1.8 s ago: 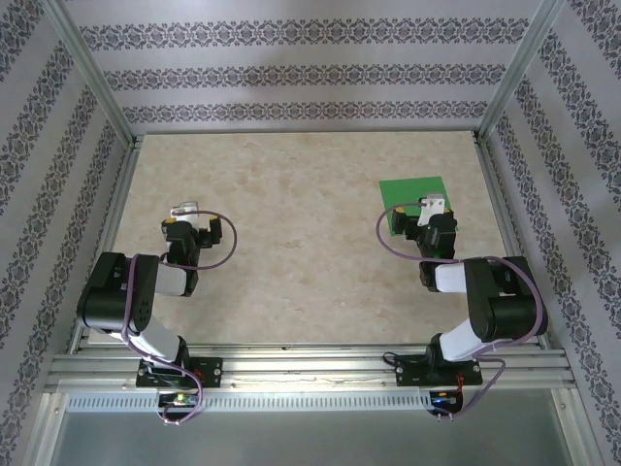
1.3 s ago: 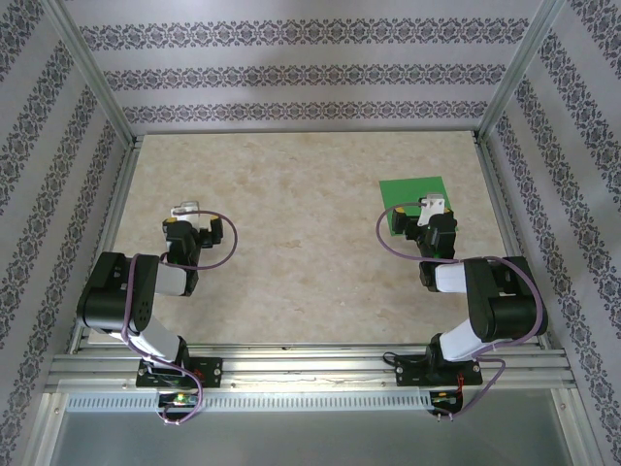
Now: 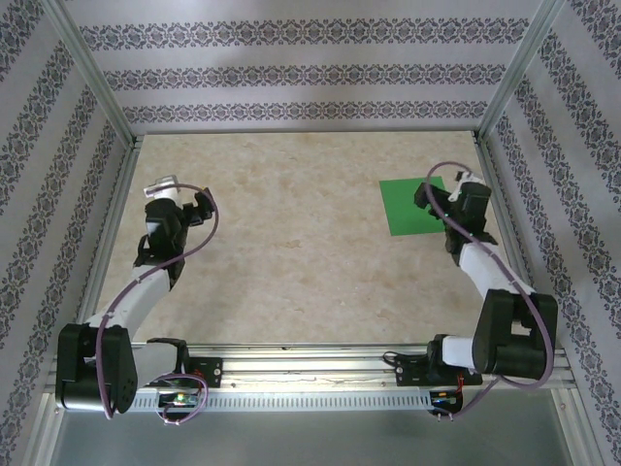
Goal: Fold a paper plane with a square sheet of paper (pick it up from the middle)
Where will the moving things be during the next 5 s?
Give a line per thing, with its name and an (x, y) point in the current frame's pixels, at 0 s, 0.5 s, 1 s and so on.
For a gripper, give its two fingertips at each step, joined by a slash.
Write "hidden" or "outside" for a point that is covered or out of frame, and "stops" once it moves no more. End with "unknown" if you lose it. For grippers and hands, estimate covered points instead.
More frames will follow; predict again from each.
green square paper sheet: (416, 206) (416, 206) (405, 220) (394, 235) (382, 249) (372, 252) (361, 254) (310, 267) stops
robot's left gripper: (167, 198)/(201, 190) (199, 223)/(222, 210) (208, 227)/(226, 212) (220, 240)/(239, 226) (244, 247)/(265, 237) (251, 247)/(273, 238) (249, 245)/(272, 236) (253, 247)/(275, 238) (273, 245)/(299, 242) (293, 263)/(321, 266) (291, 267)/(320, 270)
robot's right gripper: (425, 188)/(455, 200) (420, 190)/(433, 213) (407, 197)/(428, 217) (380, 230)/(404, 249) (348, 244)/(375, 259) (370, 230)/(396, 247) (345, 241)/(372, 254) (297, 249)/(320, 266) (337, 217)/(357, 237) (375, 235)/(395, 258) (358, 240)/(377, 260)

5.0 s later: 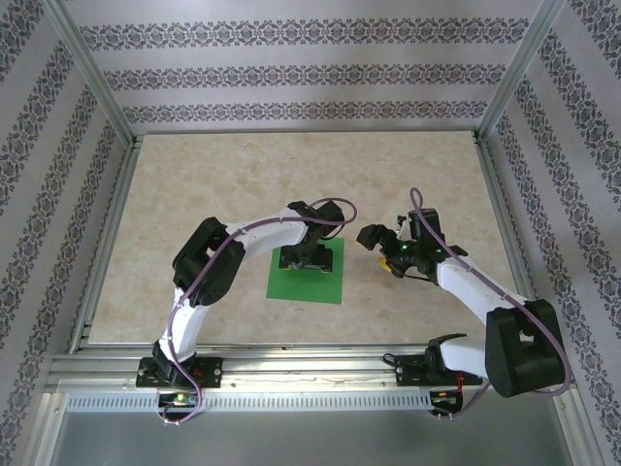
green square paper sheet: (307, 268) (307, 268) (306, 268) (306, 267) (309, 262) (314, 253) (324, 243) (330, 251) (324, 258) (321, 258) (317, 258)
robot's left gripper: (291, 267)/(320, 270) (290, 268)/(320, 269) (290, 268)/(319, 269) (292, 268)/(317, 269) (297, 264)/(312, 264) (303, 249)/(315, 249) (316, 240)/(325, 236) (322, 252)/(330, 246) (310, 264)/(321, 257) (299, 263)/(315, 256) (295, 261)/(309, 255)
robot's right gripper: (358, 240)/(377, 260) (354, 240)/(374, 260) (351, 243)/(371, 262) (351, 243)/(374, 261) (360, 236)/(383, 254) (365, 235)/(389, 252) (365, 232)/(385, 250) (350, 235)/(366, 250) (345, 238)/(360, 253) (342, 239)/(357, 253) (340, 242)/(354, 255)

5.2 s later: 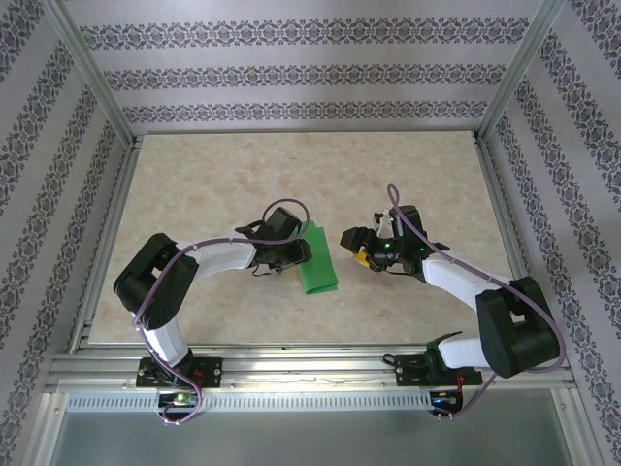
robot's right gripper: (339, 243)/(353, 255) (339, 244)/(353, 256) (339, 245)/(353, 257) (339, 245)/(353, 258) (338, 246)/(353, 259) (338, 246)/(353, 259) (338, 246)/(353, 259) (338, 246)/(353, 260) (338, 246)/(353, 260) (338, 246)/(353, 260) (342, 256)/(346, 258)

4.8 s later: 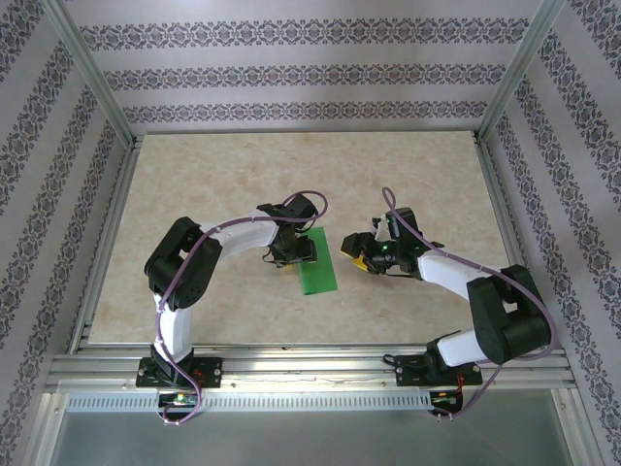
robot's left gripper: (292, 265)/(310, 262) (292, 265)/(310, 262) (292, 265)/(309, 262) (292, 265)/(309, 262) (292, 264)/(310, 261) (289, 256)/(308, 251) (295, 240)/(306, 236) (312, 242)/(312, 242) (311, 252)/(311, 251) (304, 267)/(305, 267) (306, 259)/(306, 259)
robot's right gripper: (340, 249)/(352, 260) (333, 260)/(334, 260) (325, 261)/(325, 261) stops

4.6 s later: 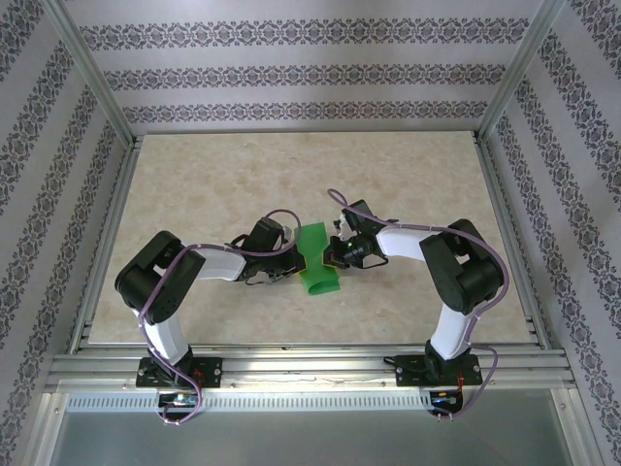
robot's left gripper: (304, 267)/(305, 266) (307, 261)/(308, 261) (303, 274)/(304, 274) (309, 267)/(310, 266) (307, 280)/(307, 280) (311, 276)/(312, 276) (308, 286)/(308, 286) (312, 284)/(312, 284) (309, 293)/(310, 292) (303, 295)/(304, 295) (304, 249)/(304, 249)

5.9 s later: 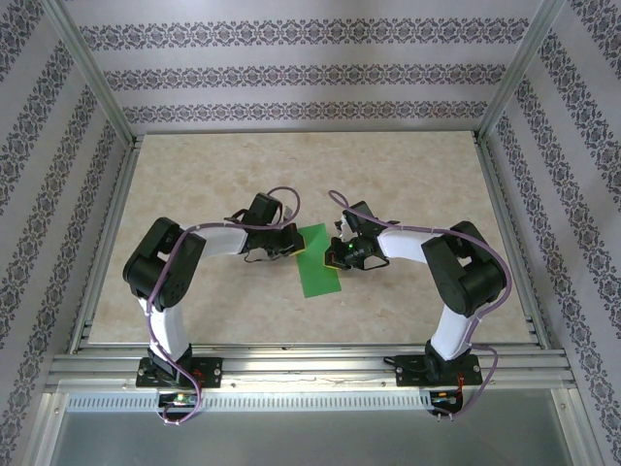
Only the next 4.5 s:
robot's left gripper: (304, 248)/(304, 248) (302, 246)/(302, 246) (302, 236)/(303, 236) (299, 237)/(301, 236) (295, 234)/(297, 233) (292, 221)/(294, 219) (304, 242)/(305, 241) (299, 242)/(300, 242) (292, 230)/(294, 228) (294, 222)/(297, 220)

